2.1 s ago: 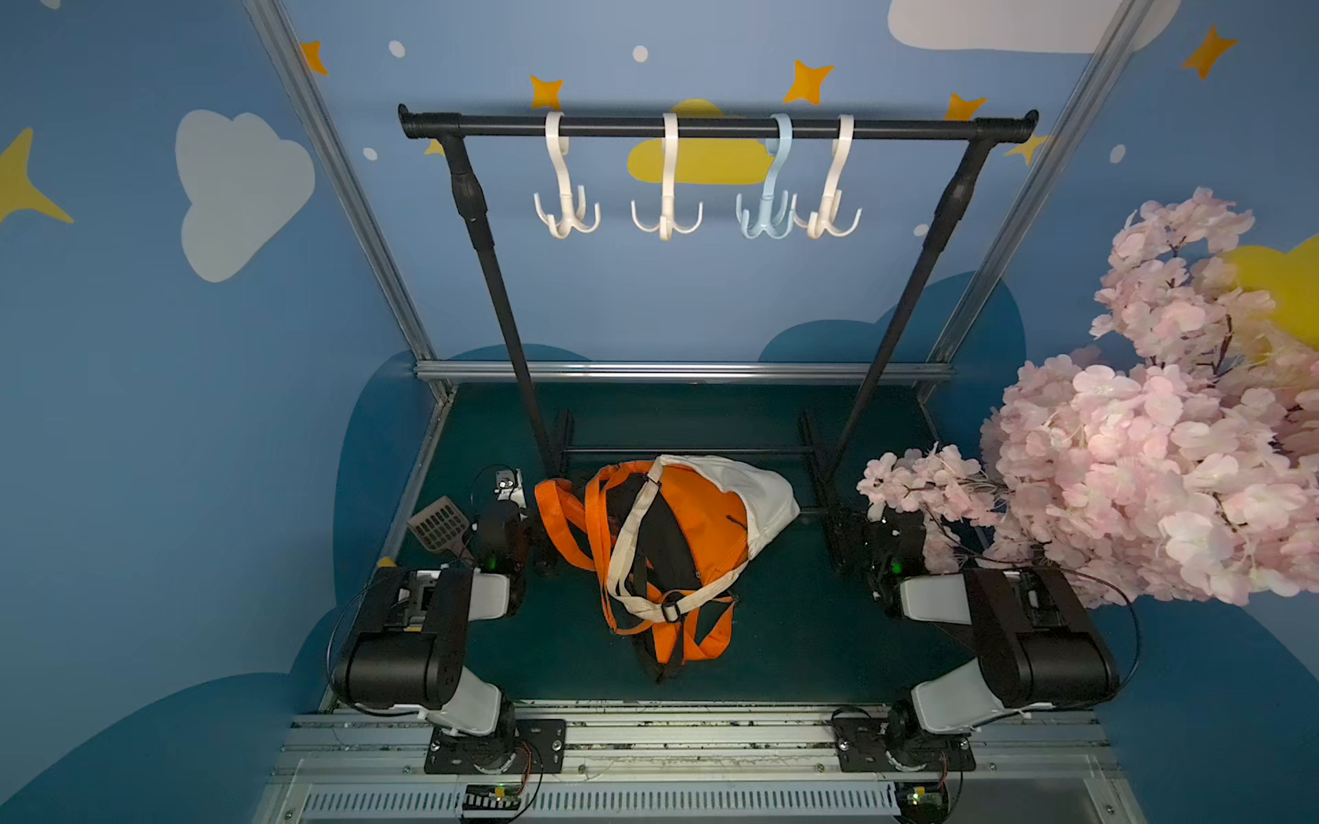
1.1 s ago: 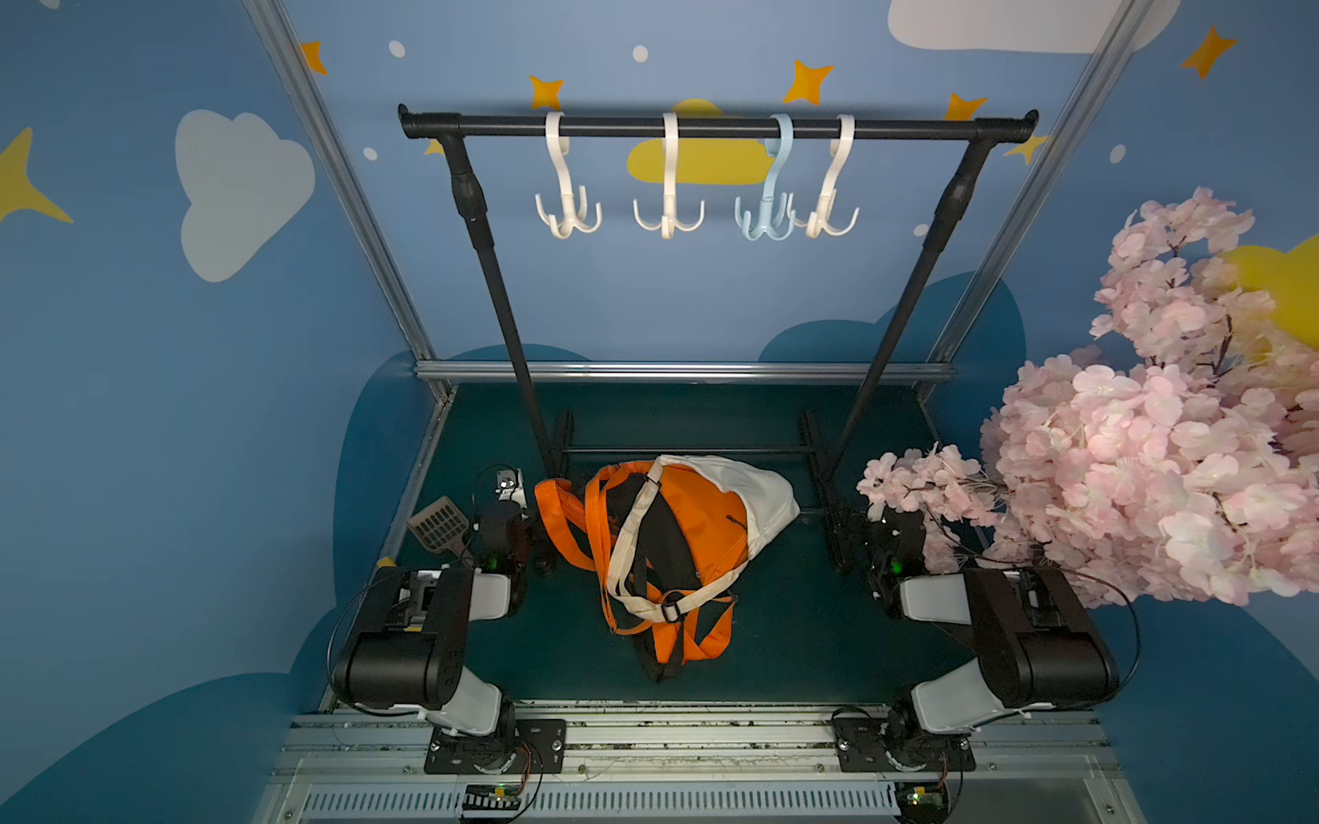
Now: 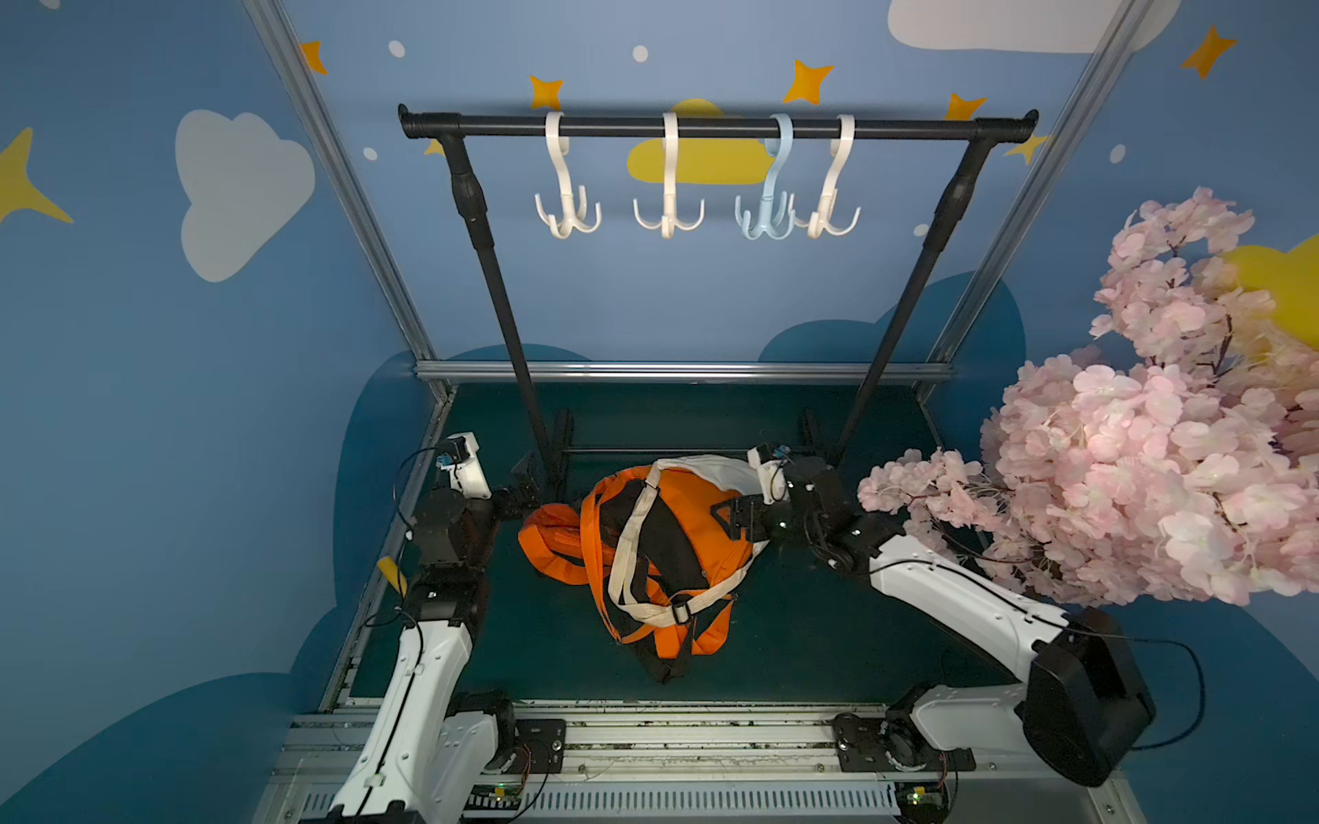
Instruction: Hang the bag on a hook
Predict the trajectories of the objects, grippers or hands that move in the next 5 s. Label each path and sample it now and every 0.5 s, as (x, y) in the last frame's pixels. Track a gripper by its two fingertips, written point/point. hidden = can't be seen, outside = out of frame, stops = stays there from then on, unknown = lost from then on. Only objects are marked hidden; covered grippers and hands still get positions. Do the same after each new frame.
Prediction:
cream sling bag: (721, 515) (721, 515) (724, 513) (731, 502) (737, 492) (741, 488) (737, 469) (716, 437) (697, 424) (697, 428) (686, 422)
robot's left gripper: (480, 460)/(533, 454) (498, 449)/(547, 445) (502, 448)/(550, 445) (556, 449)/(596, 471) (649, 465)/(675, 502) (660, 460)/(683, 474) (656, 424)/(659, 425) (656, 419)/(692, 443) (673, 398)/(708, 418) (686, 394)/(708, 400) (668, 368)/(668, 368)
robot's right gripper: (710, 510)/(744, 505) (619, 537)/(647, 535) (634, 510)/(634, 510) (656, 436)/(656, 436) (664, 419)/(664, 419) (669, 415)/(670, 415) (684, 400)/(684, 400) (685, 349)/(685, 349) (672, 334)/(672, 334) (671, 336)/(671, 336) (695, 313)/(695, 313)

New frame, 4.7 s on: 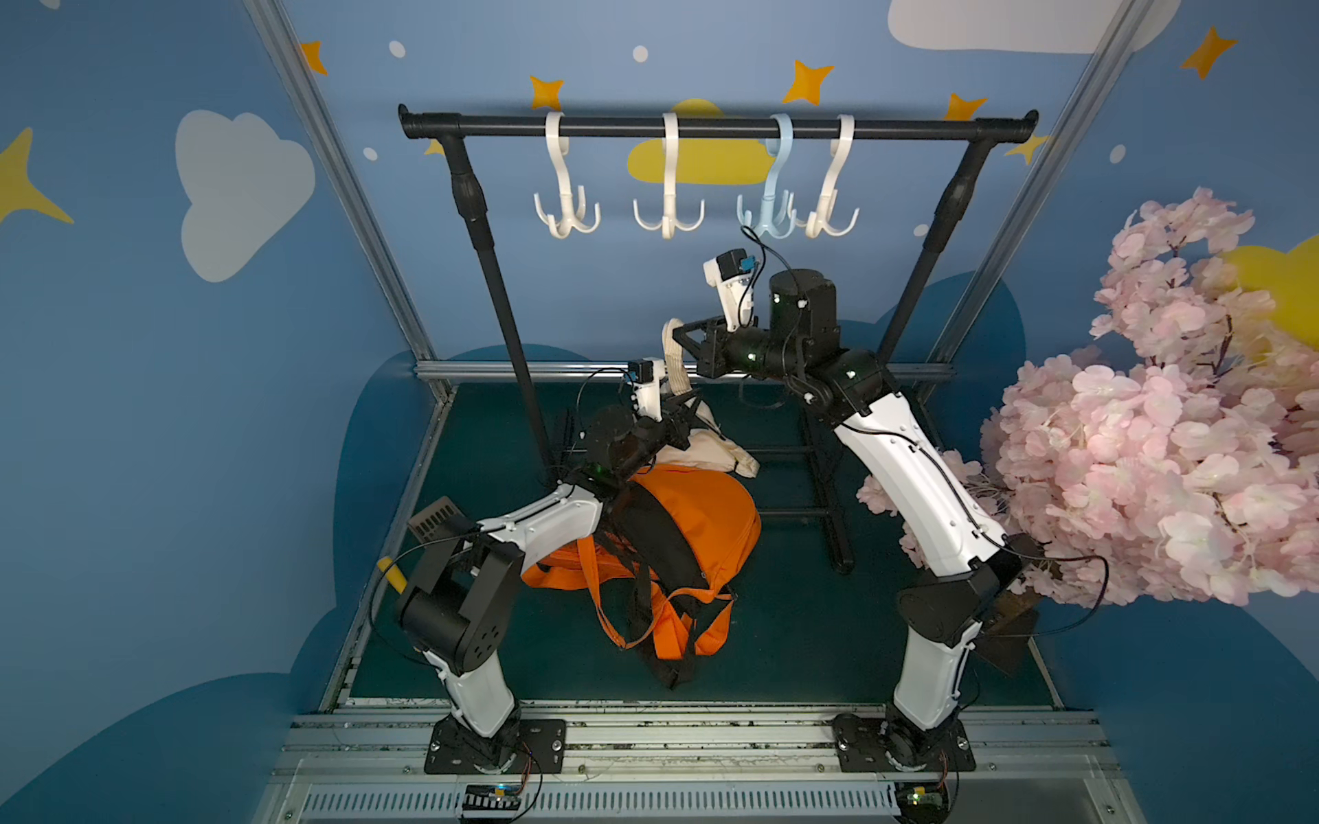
cream sling bag: (701, 428) (677, 418) (662, 444) (658, 469) (661, 474) (659, 474) (664, 459) (647, 410) (618, 358) (603, 336) (604, 345)
robot's left gripper: (698, 391)/(701, 391) (641, 348)/(641, 348) (604, 344)/(604, 344) (607, 356)/(607, 356) (608, 358)/(608, 358) (608, 359)/(608, 359) (581, 346)/(581, 346) (490, 266)/(490, 266) (467, 183)/(467, 183) stops
robot's right gripper: (675, 332)/(675, 332) (702, 307)/(702, 307) (676, 377)/(686, 371) (686, 443)/(711, 417) (686, 443)/(709, 397) (665, 485)/(686, 438) (683, 439)/(684, 438) (656, 303)/(657, 303) (653, 231)/(653, 231) (648, 215)/(648, 215) (640, 233)/(641, 232)

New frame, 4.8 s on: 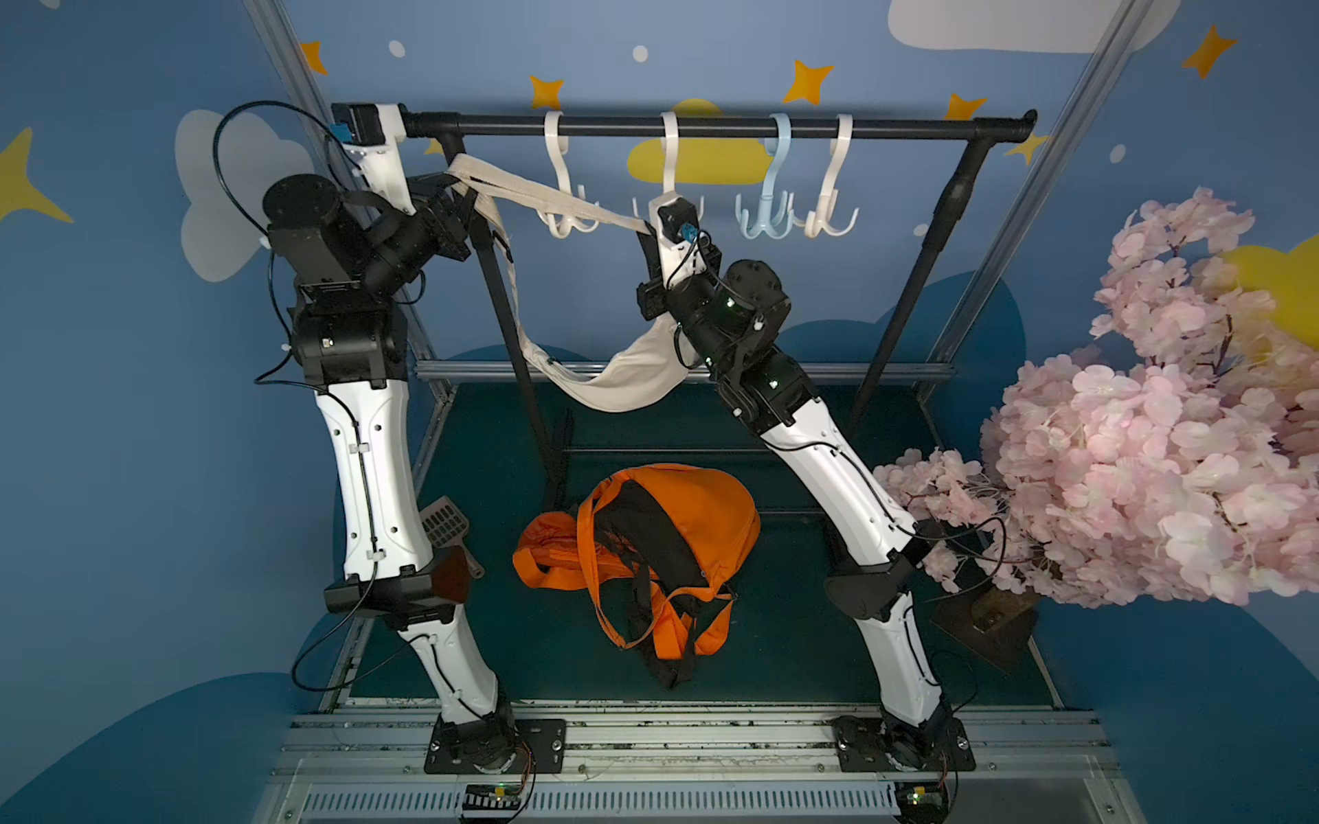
cream sling bag: (600, 334) (614, 367) (594, 391) (577, 388) (600, 388) (589, 394) (594, 390) (604, 387) (588, 387) (597, 387) (586, 388)
orange sling bag: (680, 534) (680, 534) (680, 534) (680, 534) (680, 534) (680, 534) (688, 528) (704, 512) (721, 492) (734, 508) (740, 523)
robot's left gripper: (473, 172)/(473, 172) (483, 220)/(488, 221) (500, 273)/(533, 283) (508, 328)/(545, 341) (500, 361)/(542, 370) (485, 359)/(529, 367) (483, 358)/(527, 367) (542, 367)/(582, 399) (619, 397)/(654, 439) (659, 387)/(691, 429) (708, 392)/(732, 438)
robot's right gripper: (643, 227)/(643, 226) (624, 267)/(625, 266) (603, 310)/(632, 289) (653, 416)/(689, 390) (617, 555)/(639, 535) (586, 576)/(603, 564) (600, 560)/(600, 560) (665, 447)/(665, 447) (682, 401)/(682, 401) (685, 420)/(685, 420) (691, 439)/(691, 439)

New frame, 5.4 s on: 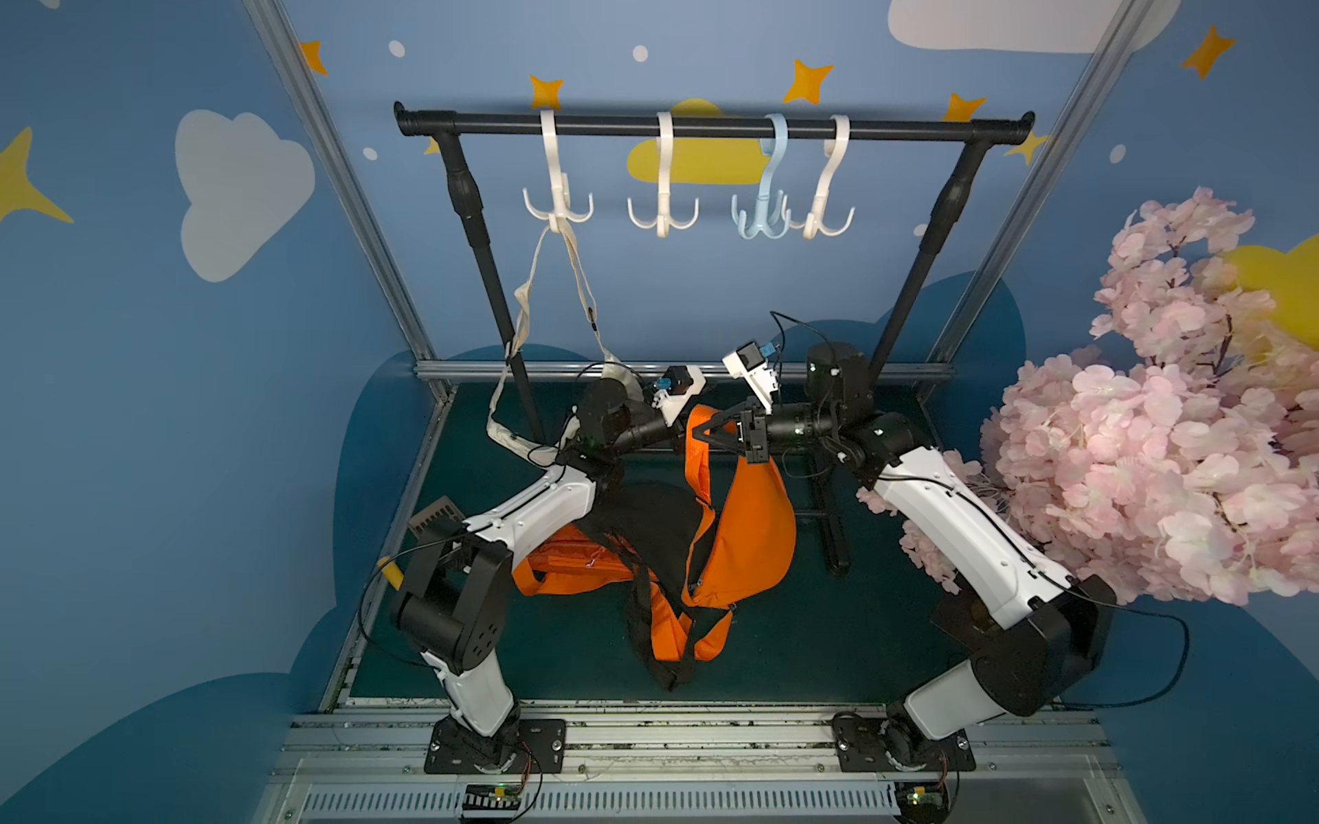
orange sling bag: (742, 521) (744, 513) (739, 516) (738, 509) (736, 483) (735, 446) (731, 405) (724, 377) (650, 369) (671, 351) (644, 373)
robot's left gripper: (717, 385)/(732, 412) (722, 369)/(722, 369) (703, 356)/(703, 356) (701, 358)/(701, 358) (700, 361)/(700, 361) (687, 326)/(687, 326) (706, 313)/(706, 313) (687, 297)/(687, 297) (631, 238)/(632, 238) (619, 242)/(620, 242) (613, 246)/(613, 247)
robot's right gripper: (694, 432)/(694, 432) (719, 426)/(719, 426) (691, 487)/(715, 481) (715, 496)/(741, 491) (691, 505)/(691, 505) (761, 380)/(761, 380) (766, 330)/(767, 330) (750, 304)/(750, 304) (695, 272)/(695, 272) (687, 266)/(687, 266) (678, 272)/(679, 272)

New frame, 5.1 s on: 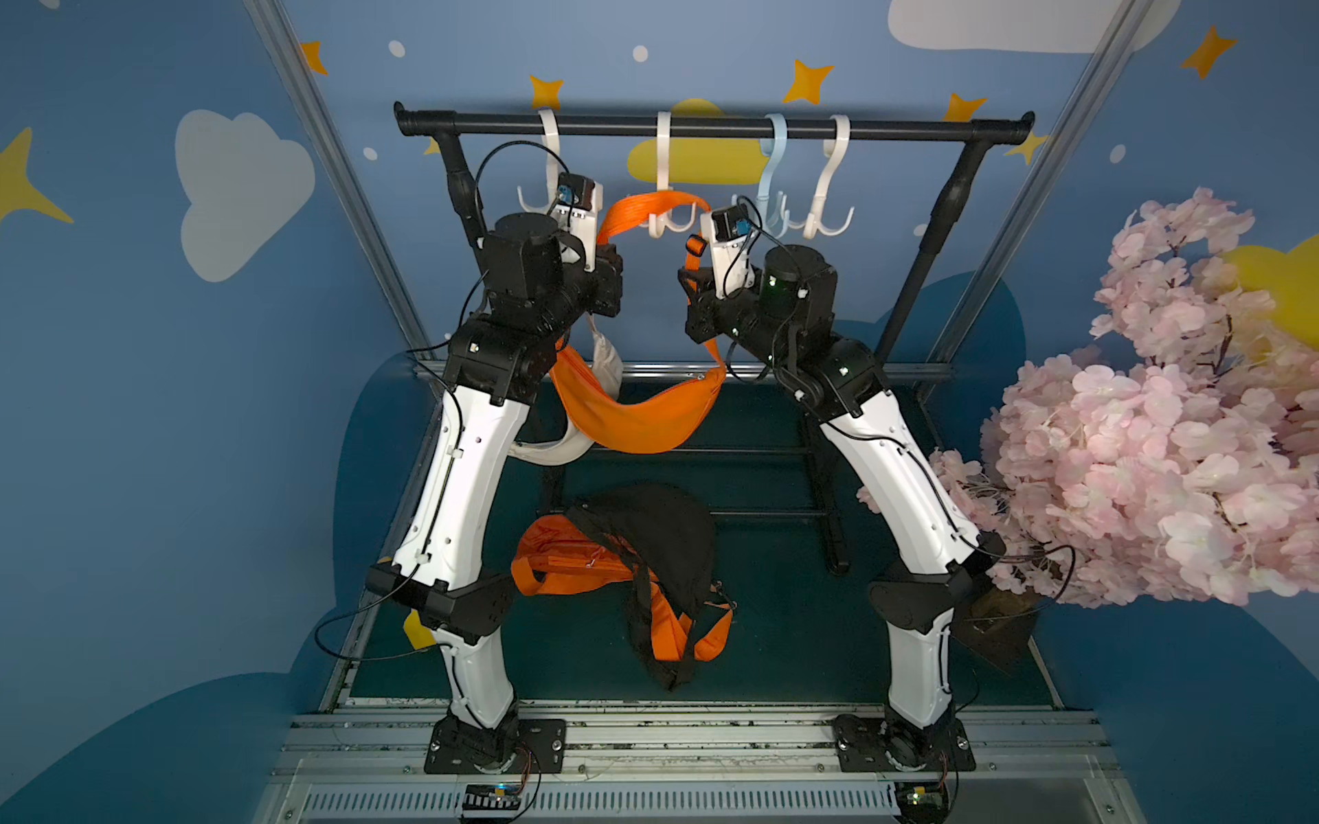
cream sling bag: (569, 393) (581, 389) (575, 400) (598, 389) (591, 388) (585, 396) (595, 388) (590, 386) (593, 387) (585, 384) (580, 383)
orange sling bag: (639, 377) (655, 381) (647, 402) (668, 379) (657, 371) (641, 400) (668, 380) (659, 377) (658, 389) (653, 377) (648, 378)
black sling bag: (657, 548) (657, 548) (657, 548) (657, 548) (657, 548) (657, 548) (661, 548) (674, 541) (689, 533) stops
robot's left gripper: (612, 251)/(612, 251) (613, 287)/(636, 294) (601, 290)/(651, 316) (584, 329)/(637, 353) (547, 357)/(606, 373) (534, 363)/(596, 379) (530, 366)/(593, 382) (530, 386)/(588, 400) (588, 417)/(627, 451) (621, 440)/(651, 484) (642, 435)/(656, 453)
robot's right gripper: (678, 274)/(678, 274) (667, 317)/(667, 317) (672, 364)/(709, 344) (692, 503)/(720, 485) (623, 584)/(648, 569) (622, 575)/(646, 565) (637, 571)/(642, 569) (645, 519)/(645, 519) (663, 467)/(663, 467) (657, 462)/(657, 462) (658, 476)/(658, 476)

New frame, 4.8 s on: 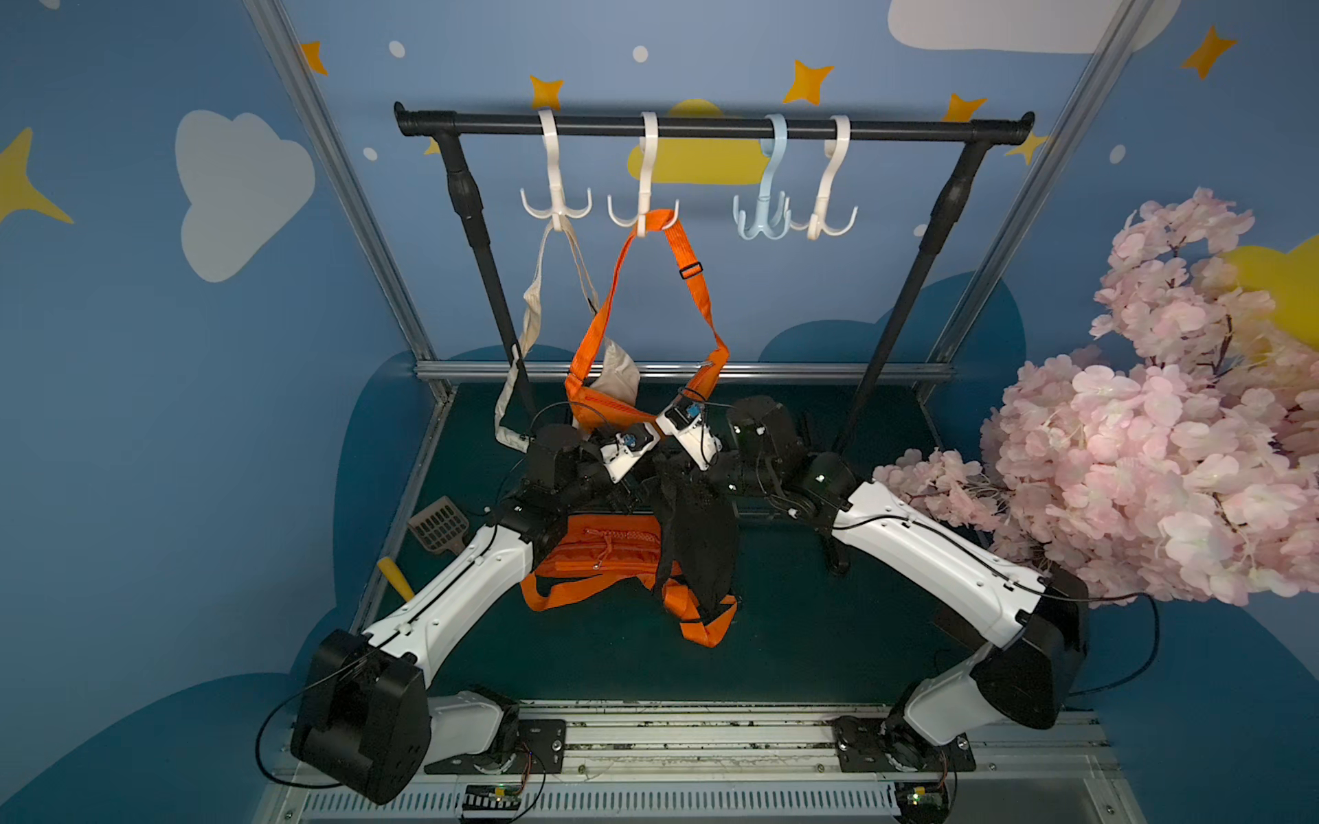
black sling bag: (697, 529) (699, 538) (697, 534) (693, 504) (691, 444) (714, 407) (728, 371) (726, 352) (731, 348) (723, 357) (723, 373)
robot's left gripper: (636, 435)/(663, 473) (651, 440)/(651, 440) (654, 434)/(654, 434) (655, 401)/(655, 401) (673, 372)/(673, 372) (702, 314)/(702, 314) (727, 280)/(727, 280) (723, 255)/(724, 255) (720, 264)/(720, 264) (719, 267)/(719, 267) (723, 274)/(723, 274)
robot's right gripper: (658, 471)/(658, 471) (666, 481)/(666, 480) (658, 515)/(668, 510) (702, 460)/(703, 460) (748, 385)/(748, 385) (776, 303)/(776, 303) (761, 247)/(761, 247) (759, 219)/(759, 219) (758, 220)/(758, 220) (748, 243)/(749, 243) (749, 253)/(750, 253)

